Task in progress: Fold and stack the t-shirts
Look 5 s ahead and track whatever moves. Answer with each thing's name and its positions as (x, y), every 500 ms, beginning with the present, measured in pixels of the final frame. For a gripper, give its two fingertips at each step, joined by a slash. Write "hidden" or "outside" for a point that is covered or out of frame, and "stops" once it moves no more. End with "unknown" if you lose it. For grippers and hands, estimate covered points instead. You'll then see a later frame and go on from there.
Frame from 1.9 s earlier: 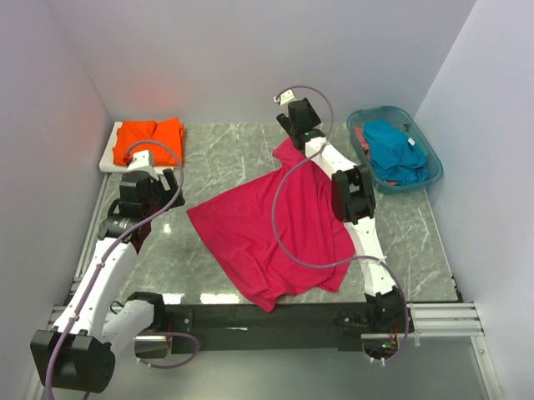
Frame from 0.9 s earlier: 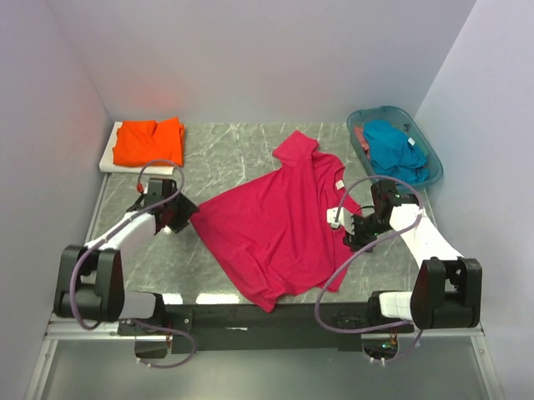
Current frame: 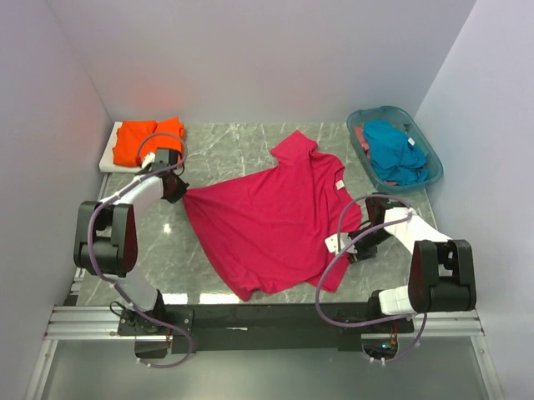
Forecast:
robot's left gripper: (181, 196)/(181, 195) (176, 186)/(176, 185) (169, 179)/(184, 170) (174, 192)/(190, 179) (203, 264)/(218, 251) (203, 287)/(216, 278) (203, 295)/(217, 286) (203, 293)/(213, 288) (201, 279)/(202, 278) (196, 275)/(198, 273) (202, 253)/(218, 247)
robot's right gripper: (353, 260)/(349, 250) (358, 257)/(358, 257) (391, 270)/(390, 267) (355, 249)/(356, 236) (318, 232)/(323, 222) (319, 229)/(325, 219) (320, 227)/(326, 217) (321, 226)/(327, 216) (321, 227)/(327, 217) (322, 227)/(328, 217) (329, 222)/(337, 213)

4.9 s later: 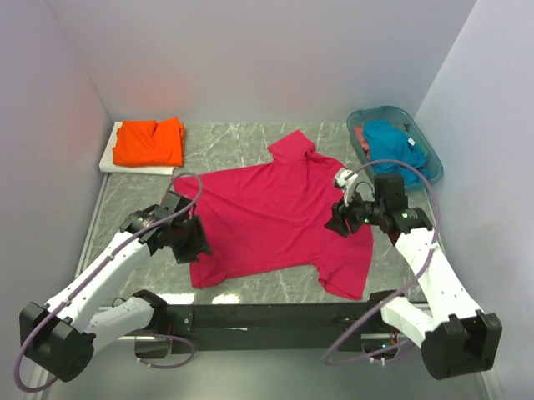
crimson t-shirt: (275, 217) (275, 217) (275, 217) (275, 217) (275, 218) (283, 222) (290, 226) stops
robot's left gripper: (199, 260)/(212, 253) (200, 212)/(224, 209) (174, 194)/(204, 192) (169, 195)/(200, 191) stops
robot's right gripper: (325, 225)/(332, 216) (366, 219)/(376, 216) (366, 226)/(376, 225) (366, 228)/(374, 227) (369, 232)/(369, 232) (379, 253)/(379, 253) (389, 263)/(389, 263) (371, 215)/(381, 209) (340, 147)/(349, 144) (334, 156)/(343, 153) (333, 160)/(340, 158)

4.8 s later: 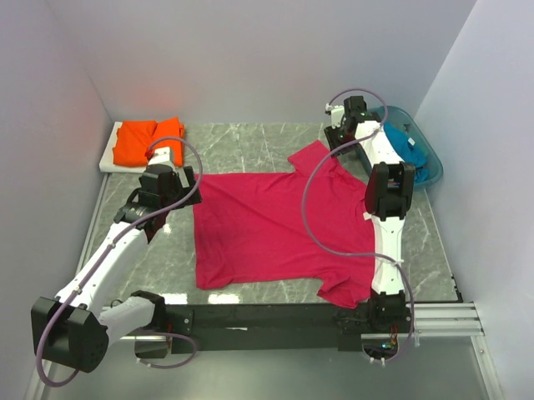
robot's right gripper: (333, 157)/(341, 154) (335, 166)/(337, 165) (335, 176)/(335, 176) (334, 193)/(338, 191) (339, 160)/(346, 158) (338, 160)/(344, 158) (338, 160)/(345, 158) (339, 163)/(346, 161) (338, 165)/(344, 163) stops

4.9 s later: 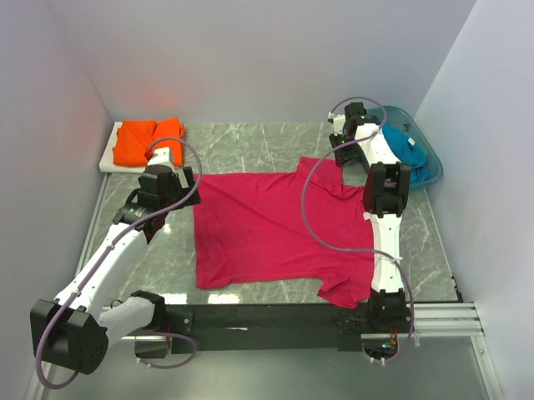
crimson t-shirt: (290, 229) (290, 229) (290, 229) (290, 229) (290, 229) (290, 229) (290, 229) (290, 229) (290, 229) (286, 219) (279, 180)
robot's left gripper: (169, 196)/(197, 191) (169, 197)/(197, 192) (185, 195)/(202, 189) (187, 182)/(194, 179) (190, 182)/(197, 180) (190, 181)/(195, 179) (192, 180)/(198, 178) (194, 180)/(196, 179) (200, 182)/(200, 182) (196, 152)/(196, 152) (167, 129)/(167, 129)
robot's right gripper: (337, 165)/(342, 164) (338, 165)/(338, 165) (335, 161)/(335, 161) (333, 157)/(333, 157) (333, 157)/(333, 157) (333, 157)/(333, 157) (333, 157)/(333, 157) (333, 157)/(333, 157) (333, 157)/(333, 157) (340, 137)/(340, 137) (365, 97)/(365, 97)

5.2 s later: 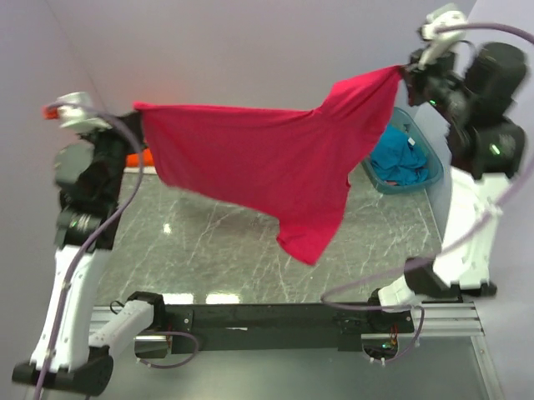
crimson t-shirt: (275, 153) (286, 188) (280, 225) (266, 245) (265, 237) (265, 233) (265, 233) (265, 232) (264, 232) (263, 231) (275, 172)
robot's left gripper: (139, 110)/(139, 110) (36, 115)/(36, 115) (111, 118)/(111, 118) (189, 169)/(189, 169) (192, 159)/(192, 159) (189, 154)/(189, 154) (187, 158)/(187, 158) (186, 153)/(186, 153) (185, 154)/(185, 154) (182, 150)/(182, 150) (151, 104)/(151, 104)
robot's right gripper: (401, 67)/(401, 67) outside (462, 70)/(462, 70) (339, 151)/(339, 151) (327, 129)/(327, 129) (329, 138)/(329, 138) (329, 140)/(329, 140) (330, 145)/(330, 145) (330, 153)/(330, 153) (332, 150)/(332, 150) (376, 99)/(376, 99)

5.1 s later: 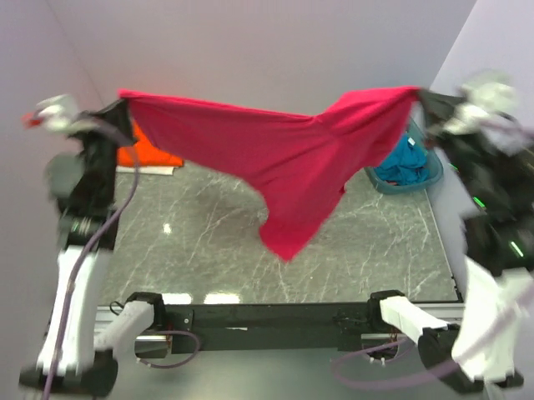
crimson t-shirt: (279, 150) (278, 199) (274, 233) (266, 239) (263, 226) (271, 205) (291, 176) (290, 222) (257, 248) (264, 224) (264, 223)
robot's left gripper: (126, 97)/(126, 97) (45, 103)/(45, 103) (181, 141)/(181, 141) (206, 150)/(206, 150) (202, 147)/(202, 147) (198, 158)/(198, 158) (84, 111)/(84, 111) (160, 105)/(160, 105) (213, 160)/(213, 160) (210, 154)/(210, 154) (204, 150)/(204, 150)
robot's right gripper: (416, 86)/(416, 86) outside (386, 123)/(386, 123) (341, 155)/(341, 155) (332, 141)/(332, 141) (338, 141)/(338, 141) outside (433, 83)/(433, 83) (342, 166)/(342, 166) (342, 141)/(342, 141) (338, 137)/(338, 137)

